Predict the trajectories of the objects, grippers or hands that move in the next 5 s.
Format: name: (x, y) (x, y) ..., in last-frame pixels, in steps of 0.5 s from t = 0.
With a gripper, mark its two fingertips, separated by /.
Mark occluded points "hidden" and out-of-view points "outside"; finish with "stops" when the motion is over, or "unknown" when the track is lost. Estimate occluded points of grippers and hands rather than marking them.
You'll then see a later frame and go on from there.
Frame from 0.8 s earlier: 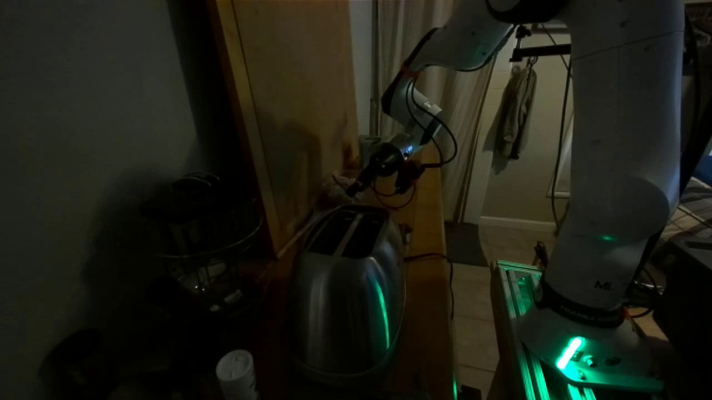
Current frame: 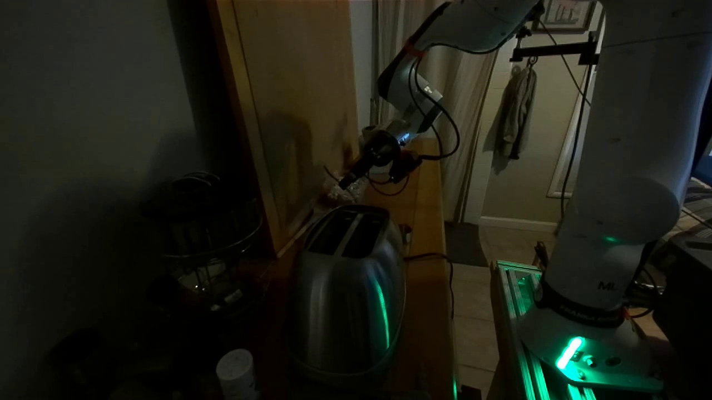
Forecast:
metal utensil: (343, 186) (351, 178) (349, 180) (345, 182) (343, 186) (342, 188) (343, 184) (353, 186) (363, 188) (372, 189) (380, 188)
gripper: (343, 189)/(344, 188) (353, 178)/(355, 177) (346, 186)/(346, 185) (345, 182)/(346, 180) (341, 189)/(341, 188) (340, 190)/(341, 189) (340, 184)/(340, 184) (353, 186)/(352, 186) (361, 189)/(360, 190) (368, 187)/(367, 188) (379, 185)/(378, 185)

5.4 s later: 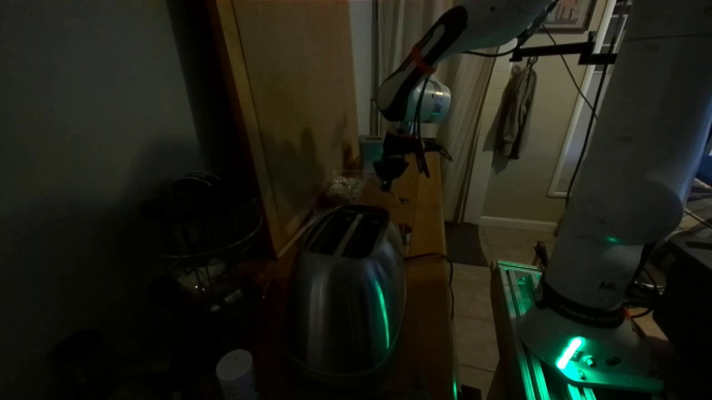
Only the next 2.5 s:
metal utensil: (387, 192) (391, 206) (392, 212) stops
gripper: (386, 189)/(384, 190) (390, 204)/(387, 204) (391, 209)/(386, 210) (394, 202)/(378, 205) (394, 176)/(375, 181) (389, 157)/(374, 163)

